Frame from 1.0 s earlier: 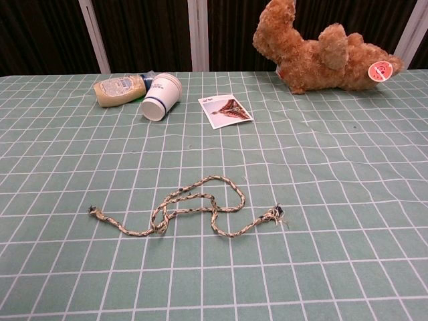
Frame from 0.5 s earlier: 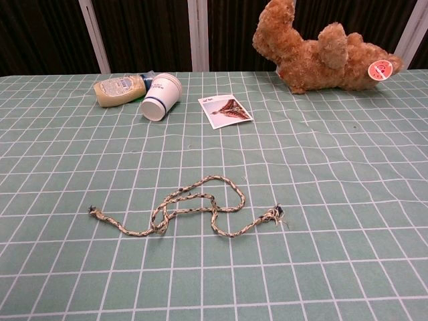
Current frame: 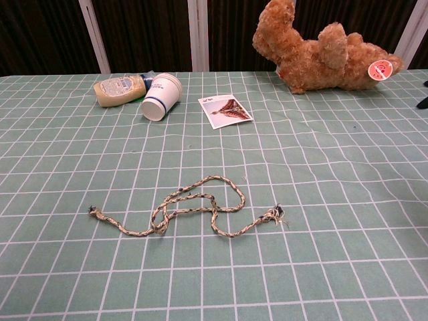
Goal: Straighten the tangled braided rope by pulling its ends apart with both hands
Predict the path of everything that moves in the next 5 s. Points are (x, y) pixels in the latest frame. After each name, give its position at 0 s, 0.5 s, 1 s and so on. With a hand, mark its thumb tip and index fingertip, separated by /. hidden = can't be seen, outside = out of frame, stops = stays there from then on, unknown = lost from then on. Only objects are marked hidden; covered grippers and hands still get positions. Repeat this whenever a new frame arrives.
braided rope: (189, 209) (189, 209) (189, 209) (189, 209) (189, 209) (189, 209) (189, 209) (191, 209) (195, 207) (199, 208) (207, 207)
left robot hand: outside outside outside outside outside outside outside outside outside (48, 195)/(70, 162) (115, 226)/(124, 207)
right robot hand: (427, 151)/(418, 107) (315, 213)/(294, 181) (289, 222)/(277, 200) (274, 225)/(265, 206) (266, 224)/(260, 208) (266, 226)/(262, 212) (268, 222)/(265, 213) (271, 217)/(270, 211) (286, 203)/(286, 199) (297, 207)/(296, 201) (311, 194)/(310, 189)

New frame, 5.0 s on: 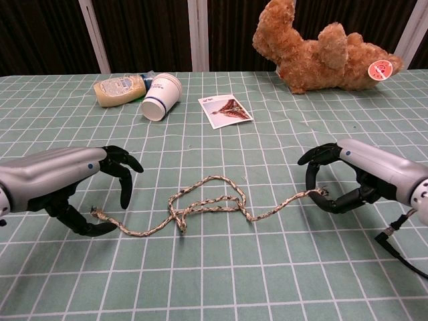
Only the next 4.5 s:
braided rope: (207, 207) (209, 206) (213, 205) (216, 203) (218, 202) (216, 185) (214, 173) (214, 163) (214, 187) (214, 207)
left robot hand: (115, 226)/(124, 207) (126, 231)/(132, 217) (133, 235)/(137, 225) (138, 233)/(139, 225) (127, 222)/(130, 217) (60, 159)/(64, 154) outside outside outside outside
right robot hand: (311, 194)/(310, 189) (314, 191)/(314, 186) (316, 190)/(315, 185) (318, 189)/(318, 184) (324, 183)/(323, 178) (379, 154)/(378, 149) outside outside outside outside

